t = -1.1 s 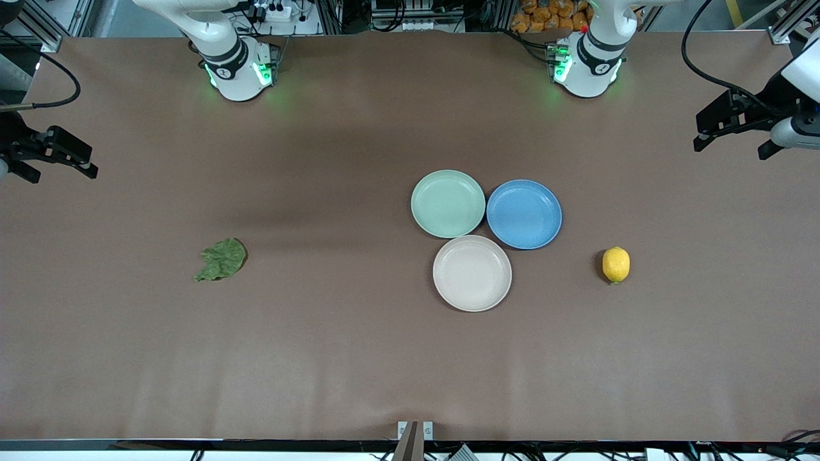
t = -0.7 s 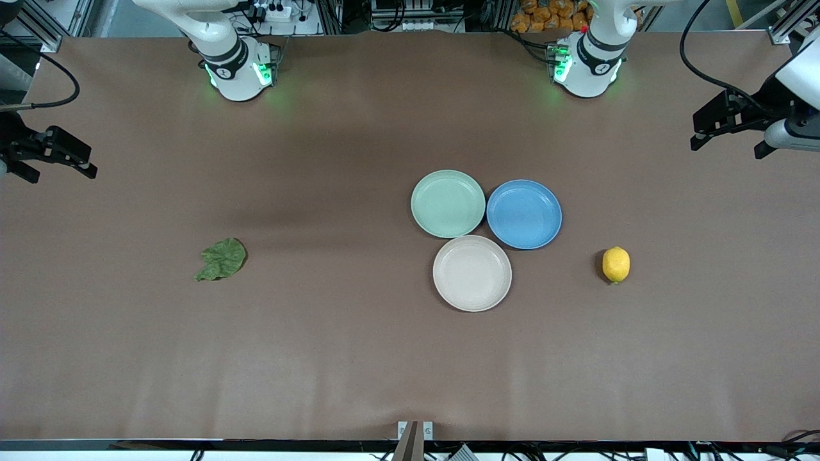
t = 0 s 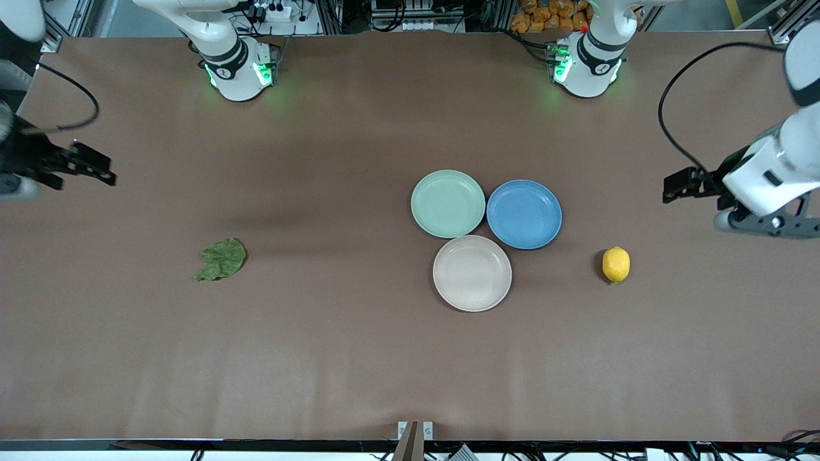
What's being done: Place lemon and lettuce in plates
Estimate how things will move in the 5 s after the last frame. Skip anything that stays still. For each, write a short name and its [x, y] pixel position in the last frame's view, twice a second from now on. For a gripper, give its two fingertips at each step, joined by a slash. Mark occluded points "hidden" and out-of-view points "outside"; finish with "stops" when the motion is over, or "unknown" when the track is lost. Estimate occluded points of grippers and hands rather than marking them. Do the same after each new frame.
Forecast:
green lettuce leaf: [222, 260] [222, 260] [222, 260] [221, 260] [219, 262] [235, 250] [298, 216] [409, 197] [449, 205] [458, 207] [457, 207]
yellow lemon: [616, 265] [616, 265] [616, 265] [616, 265] [616, 265] [616, 265] [616, 266] [616, 269] [615, 286] [588, 289] [548, 285]
robot's left gripper: [665, 200]/[715, 206] [649, 233]/[697, 239] [636, 261]/[679, 265] [617, 263]/[655, 267] [603, 262]/[639, 265] [598, 264]/[633, 267] [599, 267]/[627, 269] [602, 271]/[626, 273] [606, 291]/[631, 290] [582, 300]/[607, 296] [552, 299]/[576, 293]
robot's right gripper: [67, 186]/[115, 182] [134, 236]/[173, 233] [178, 256]/[210, 255] [193, 265]/[221, 264] [208, 267]/[212, 267] [200, 257]/[201, 257] [289, 217]/[290, 218] [397, 199]/[397, 200] [448, 194]/[451, 195] [421, 185]/[445, 199] [338, 162]/[372, 181]

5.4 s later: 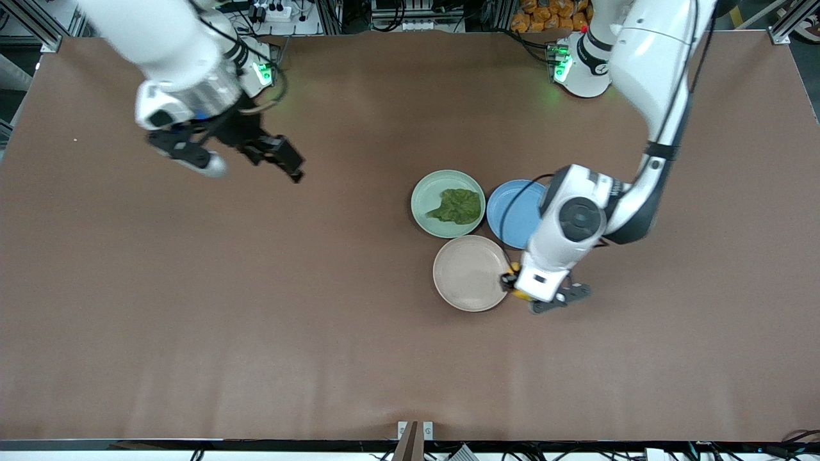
yellow lemon: [519, 282] hidden [482, 264] stops
robot's left gripper: [510, 289]/[533, 281] [462, 271]/[488, 262] [473, 285]/[506, 273] [557, 319]/[588, 302] [600, 292]/[629, 272] [609, 226]/[639, 210] [625, 224]/[660, 212] [660, 234]/[703, 225] [673, 198]/[724, 194] [655, 170]/[707, 167] [665, 170]/[720, 169]
robot's right gripper: [262, 162]/[299, 178] [164, 163]/[206, 175] [90, 169]/[137, 176] [46, 166]/[100, 169] [49, 174]/[103, 174] [61, 173]/[113, 172] [64, 169]/[118, 167] [57, 169]/[111, 168] [58, 170]/[111, 168] [52, 174]/[105, 174] [52, 175]/[105, 175]

